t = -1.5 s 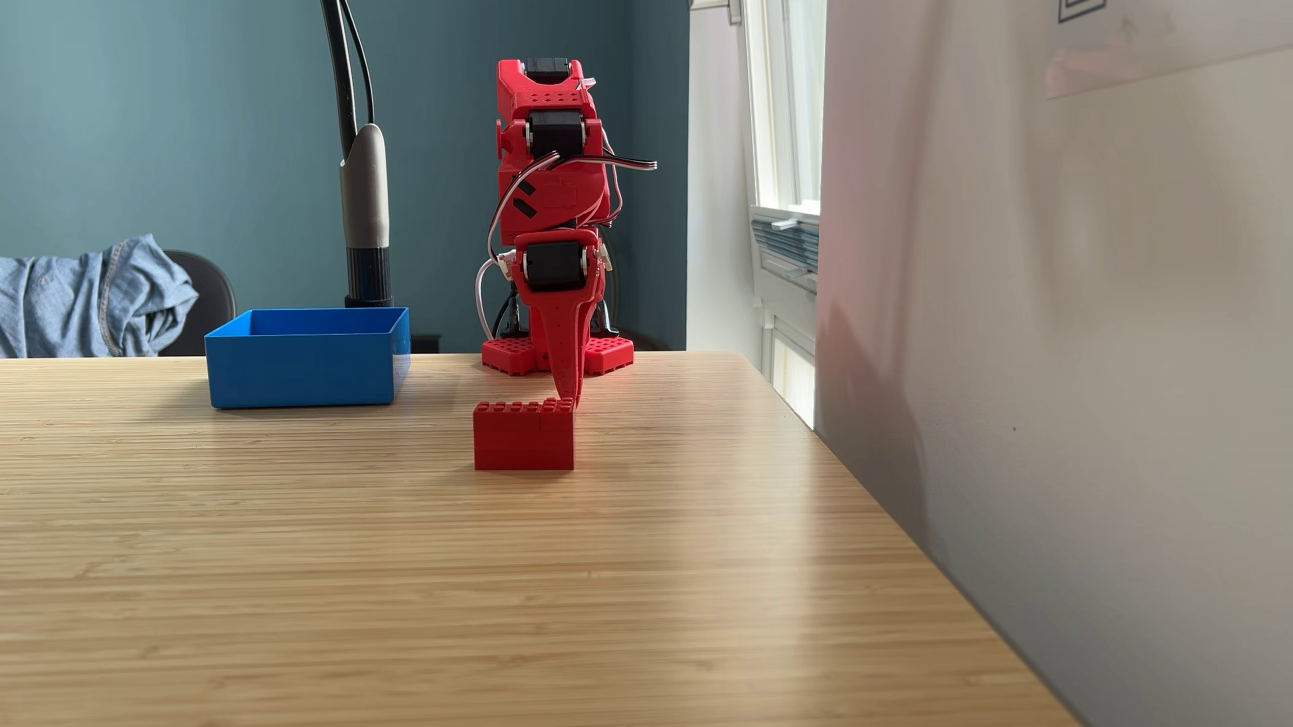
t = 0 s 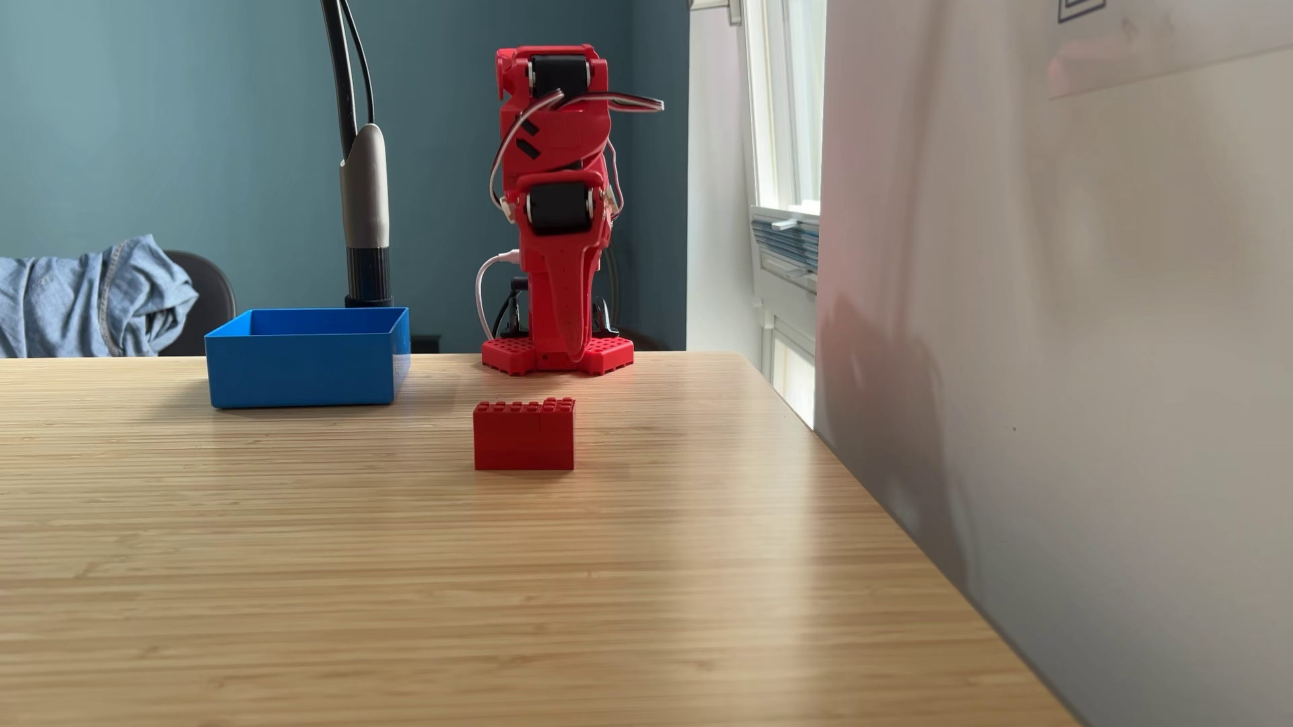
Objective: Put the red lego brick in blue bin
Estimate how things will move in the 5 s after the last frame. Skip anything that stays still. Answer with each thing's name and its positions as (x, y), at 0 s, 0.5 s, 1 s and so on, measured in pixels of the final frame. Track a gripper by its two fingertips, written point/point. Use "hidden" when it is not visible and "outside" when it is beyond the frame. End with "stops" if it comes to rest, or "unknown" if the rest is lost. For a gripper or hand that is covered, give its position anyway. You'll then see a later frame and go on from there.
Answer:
red lego brick: (523, 434) (523, 434) (523, 434) (523, 434) (523, 434) (523, 438) (491, 418) (424, 356) (364, 301) (358, 232) (335, 263)
gripper: (579, 368)/(579, 368) (557, 307)/(540, 287) (538, 326)/(515, 311) (537, 406)/(513, 413) (535, 447)/(518, 457) (535, 461)/(527, 466) (513, 449)/(504, 456) (435, 378)/(423, 385) (379, 325)/(366, 330) (368, 259)/(354, 258) (342, 285)/(327, 285)

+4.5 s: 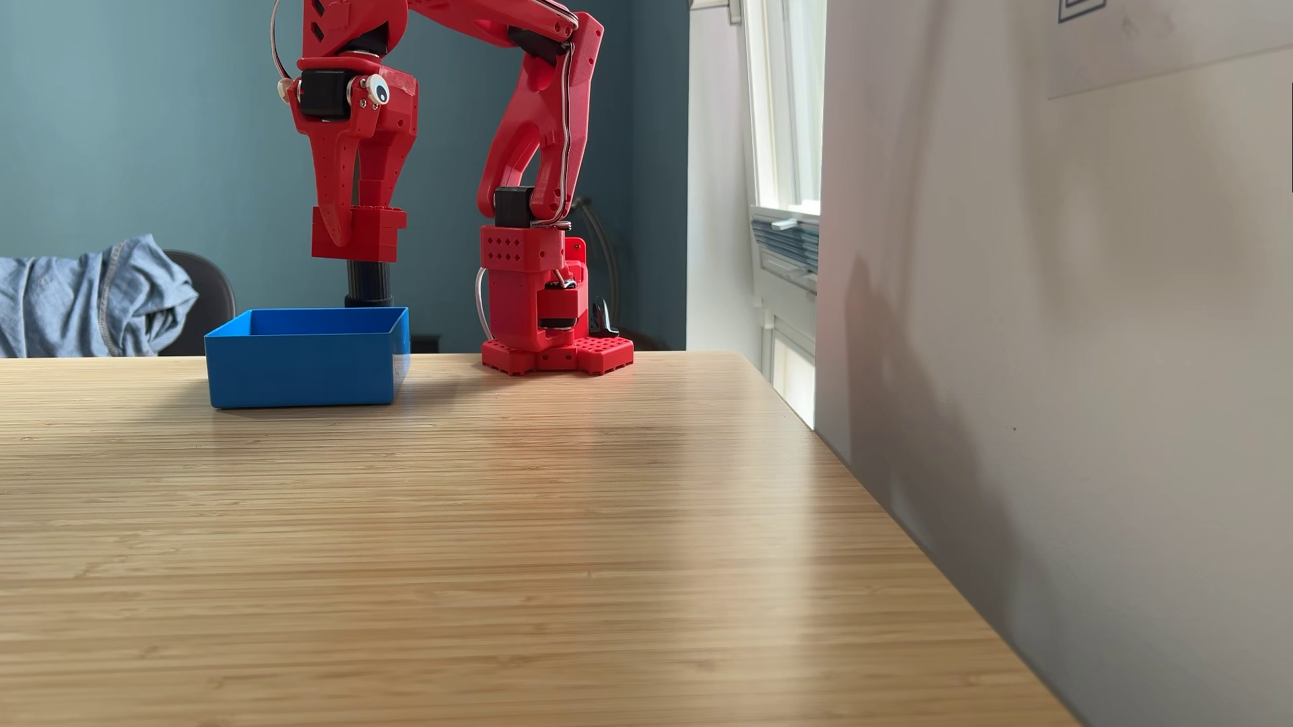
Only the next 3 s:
red lego brick: (358, 232) (335, 263) (343, 299) (354, 323) (366, 339) hidden hidden
gripper: (368, 259)/(354, 258) (342, 285)/(327, 285) (351, 318)/(336, 319) (359, 341)/(344, 342) (377, 357)/(363, 360) (384, 361)/(358, 365) (386, 299)/(385, 299)

